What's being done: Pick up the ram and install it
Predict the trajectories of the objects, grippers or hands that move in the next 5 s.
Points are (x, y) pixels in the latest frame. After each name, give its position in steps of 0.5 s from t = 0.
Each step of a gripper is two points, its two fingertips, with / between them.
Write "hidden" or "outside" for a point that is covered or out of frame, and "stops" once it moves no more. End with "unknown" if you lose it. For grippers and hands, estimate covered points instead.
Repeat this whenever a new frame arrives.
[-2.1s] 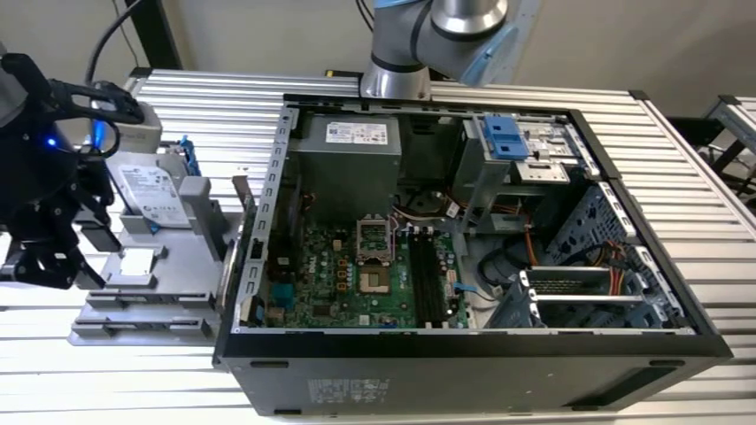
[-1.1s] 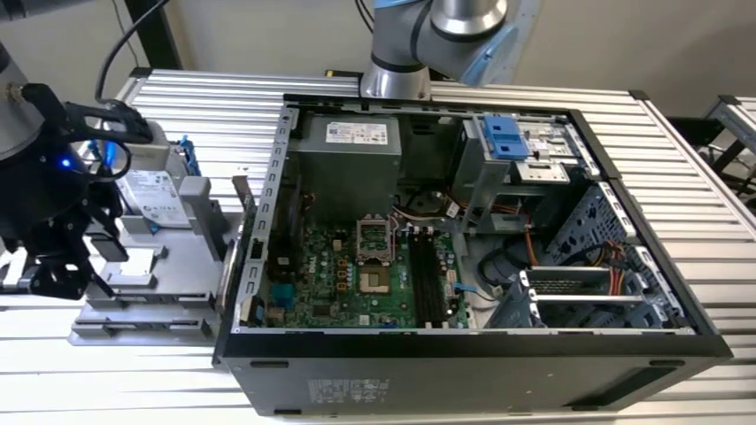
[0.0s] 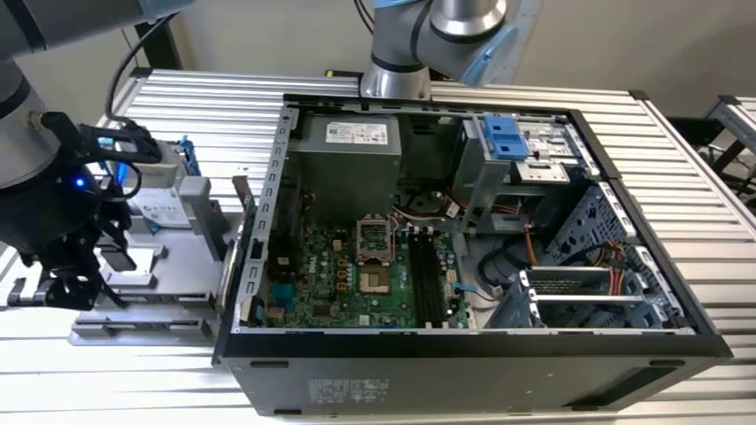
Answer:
gripper: (129, 244)/(96, 319) (132, 249)/(100, 324) (135, 254)/(104, 327) (138, 258)/(108, 331) (141, 262)/(110, 334) (143, 266)/(113, 338) (144, 270)/(115, 342) (146, 275)/(116, 347) (146, 281)/(118, 353) (149, 285)/(120, 357) (152, 288)/(122, 360)

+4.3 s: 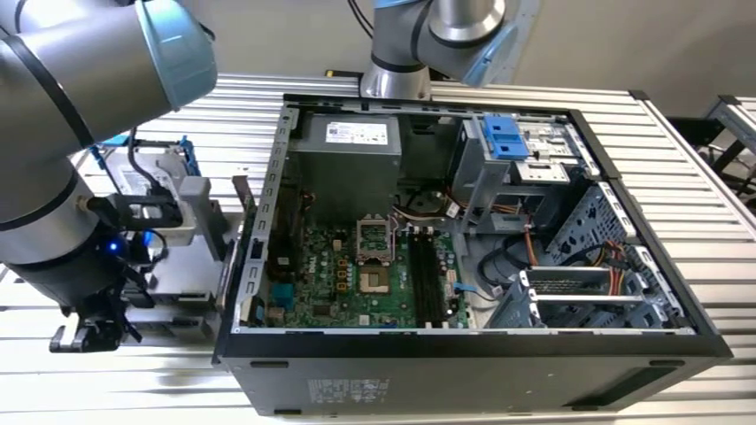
gripper: (147, 283)/(119, 356) (151, 287)/(122, 359) (152, 289)/(122, 360) (153, 289)/(123, 360) (153, 289)/(123, 360) (153, 289)/(123, 360) (151, 289)/(124, 360) (150, 294)/(127, 356) (143, 327)/(143, 327) stops

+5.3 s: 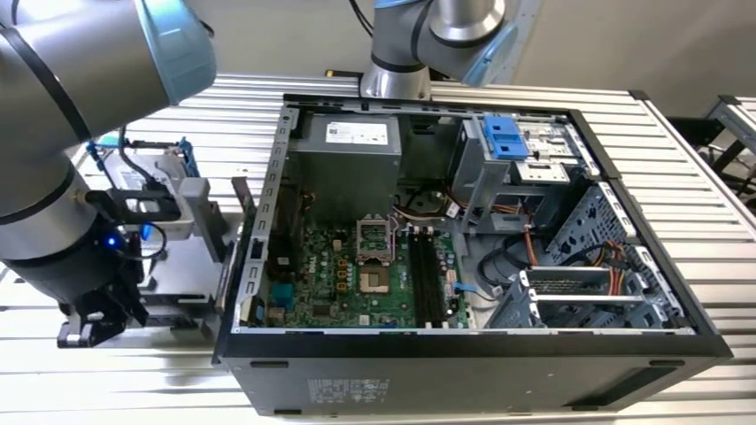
RAM stick: (134, 321) (123, 312) (114, 303) (105, 295) (96, 282) (86, 269) (76, 255) (65, 241) (53, 229) (47, 222) (50, 222)
gripper: (137, 321)/(137, 321) (130, 312)/(130, 312) (123, 303)/(123, 303) (115, 293)/(115, 293) (105, 282)/(105, 282) (94, 270)/(94, 270) (82, 256)/(82, 256) (69, 241)/(69, 241) (54, 224)/(54, 224) stops

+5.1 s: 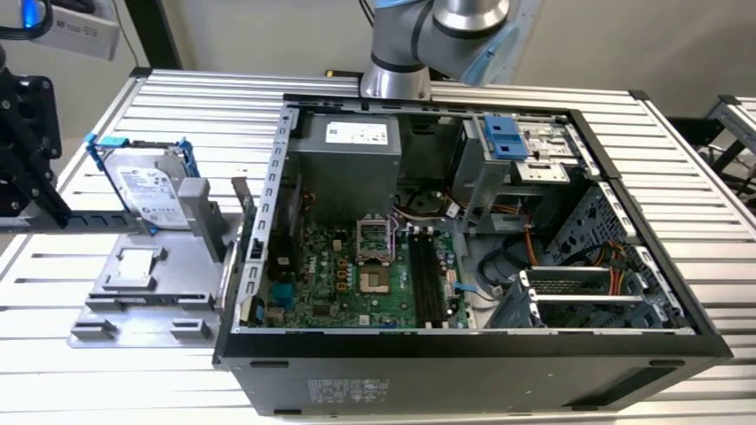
RAM stick: (51, 222) (79, 222) (108, 223) (136, 223) (165, 223) (191, 223) (216, 223) (240, 223) (259, 223) (276, 223) (290, 223)
gripper: (58, 219)/(58, 219) (85, 219)/(85, 219) (114, 220)/(114, 220) (143, 220)/(143, 220) (171, 220)/(171, 220) (198, 220)/(198, 220) (226, 221)/(226, 221) (252, 221)/(252, 221) (270, 221)/(270, 221) (281, 221)/(281, 221) (296, 221)/(296, 221)

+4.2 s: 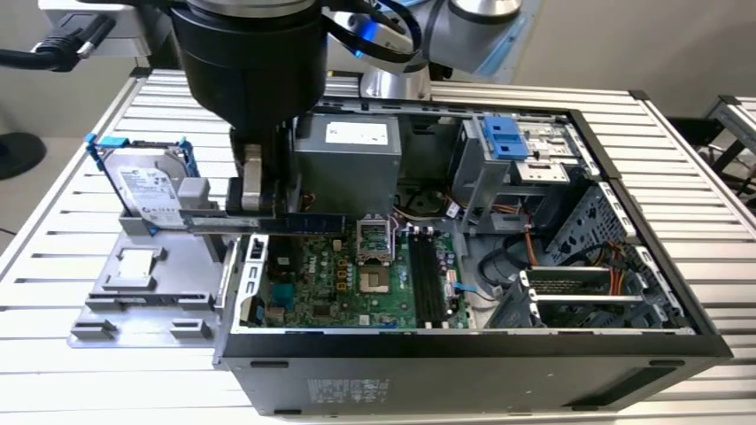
RAM stick: (267, 223) (281, 223) (296, 223) (310, 223) (324, 223) (345, 223) (368, 223) (392, 223) (416, 223) (437, 223) (448, 223)
gripper: (275, 221)/(275, 221) (286, 221)/(286, 221) (303, 221)/(303, 221) (319, 221)/(319, 221) (335, 221)/(335, 221) (351, 222)/(351, 222) (373, 222)/(373, 222) (396, 222)/(396, 222) (421, 222)/(421, 222) (439, 222)/(439, 222) (449, 223)/(449, 223)

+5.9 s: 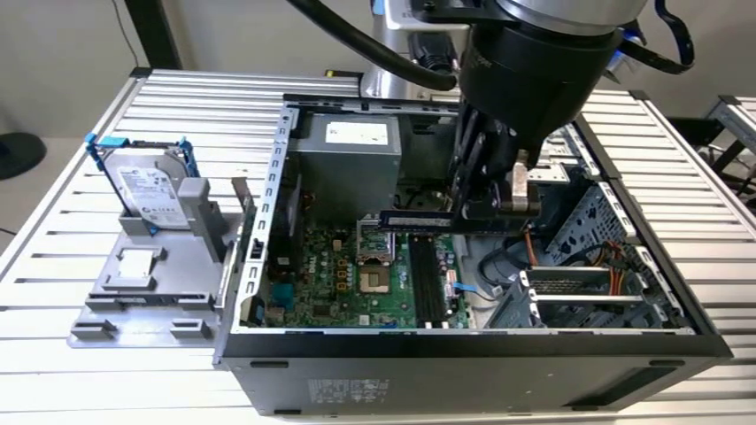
RAM stick: (457, 222) (459, 218) (460, 213) (461, 208) (462, 198) (464, 188) (464, 182) (464, 177) (464, 173) stops
gripper: (460, 222)/(460, 222) (462, 216)/(462, 216) (462, 216)/(462, 216) (464, 209)/(464, 209) (467, 199)/(467, 199) (469, 189)/(469, 189) (470, 181)/(470, 181) (470, 176)/(470, 176) (469, 171)/(469, 171) stops

